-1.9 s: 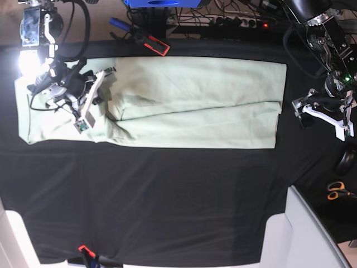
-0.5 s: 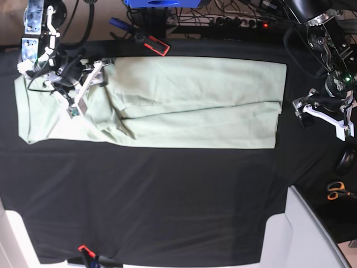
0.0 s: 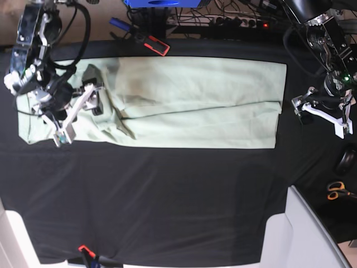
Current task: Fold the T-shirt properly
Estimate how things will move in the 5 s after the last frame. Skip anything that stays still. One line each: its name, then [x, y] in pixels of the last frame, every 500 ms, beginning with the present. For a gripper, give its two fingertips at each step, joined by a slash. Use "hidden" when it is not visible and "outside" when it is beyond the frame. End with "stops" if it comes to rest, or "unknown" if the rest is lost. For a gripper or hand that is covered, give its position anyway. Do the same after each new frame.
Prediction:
robot's right gripper: [100, 108]/[78, 114] [102, 122]/[79, 129] [96, 126]/[96, 126] [98, 108]/[98, 108] [111, 100]/[111, 100] [107, 110]/[107, 110] [121, 91]/[121, 91] [122, 103]/[122, 103] [144, 91]/[143, 91] [111, 59]/[104, 58] [106, 55]/[88, 50]

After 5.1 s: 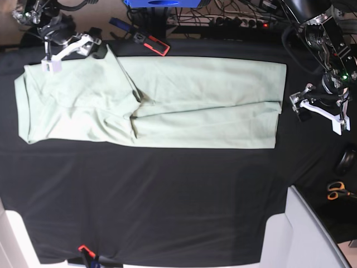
robot's left gripper: [323, 104]/[297, 115] [323, 102]/[296, 112] [323, 102]/[296, 112] [323, 103]/[297, 113] [323, 103]/[297, 113] [322, 103]/[296, 113] [316, 96]/[290, 107] [300, 105]/[274, 109] [287, 104]/[265, 110] [283, 104]/[262, 110] [273, 105]/[258, 110]
robot's right gripper: [104, 53]/[87, 48] [109, 53]/[96, 48] [104, 47]/[104, 46] [98, 65]/[98, 64] [96, 89]/[95, 89] [96, 95]/[94, 94] [85, 117]/[65, 115] [77, 84]/[58, 81] [78, 74]/[60, 70] [86, 68]/[67, 67] [86, 68]/[68, 66]

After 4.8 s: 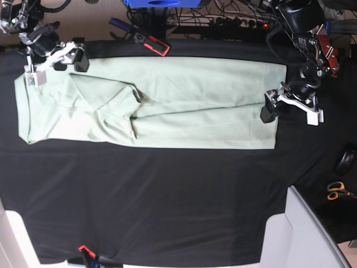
pale green T-shirt: [151, 102] [151, 103] [148, 102] [144, 101] [140, 100] [129, 100] [121, 100] [119, 100] stops
robot's left gripper: [281, 105]/[260, 112] [263, 102]/[258, 103] [261, 101]/[259, 102] [276, 97]/[275, 97] [240, 100]/[238, 99] [192, 101]/[190, 99] [163, 110]/[161, 109] [149, 111]/[147, 109] [143, 108]/[141, 106] [143, 111]/[141, 109] [118, 115]/[110, 98]

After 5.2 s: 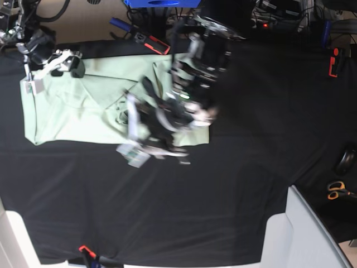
robot's left gripper: [136, 140]/[125, 127] [294, 94]/[293, 94] [326, 66]/[326, 66] stops
robot's right gripper: [83, 73]/[65, 72] [111, 90]/[89, 100] [159, 112]/[135, 123] [160, 114]/[154, 117] [182, 106]/[182, 106] [170, 116]/[170, 116] [147, 131]/[146, 131] [137, 142]/[136, 142] [164, 106]/[164, 106] [149, 122]/[149, 122] [131, 137]/[131, 137]

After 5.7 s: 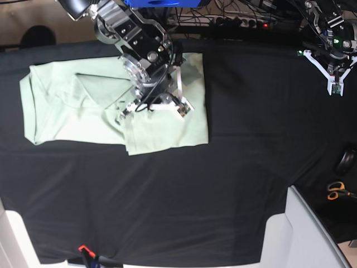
robot's right gripper: [160, 101]/[157, 103] [165, 91]/[150, 106] [157, 93]/[154, 96] [153, 98]/[152, 99] [139, 87]/[138, 87] [125, 78]/[124, 78] [130, 70]/[129, 70] [133, 62]/[131, 62] [127, 67]/[111, 71] [140, 84]/[140, 84] [133, 71]/[132, 71]

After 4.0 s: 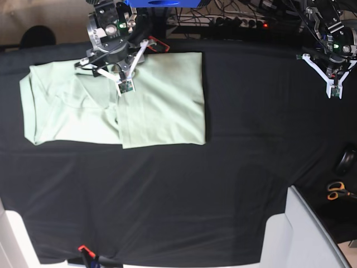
robot's left gripper: [322, 70]/[322, 70] [321, 73]/[321, 73] [322, 71]/[322, 71] [322, 71]/[322, 71] [291, 93]/[291, 93] [201, 126]/[201, 126] [197, 112]/[197, 112] [230, 116]/[230, 116] [294, 85]/[294, 85] [312, 83]/[312, 83] [312, 82]/[312, 82]
robot's right gripper: [128, 66]/[111, 71] [140, 84]/[139, 85] [137, 70]/[137, 70] [106, 72]/[106, 72] [125, 81]/[125, 81] [104, 101]/[104, 101] [86, 103]/[86, 103] [62, 116]/[62, 116] [43, 113]/[43, 113] [121, 70]/[105, 71] [51, 103]/[24, 101]

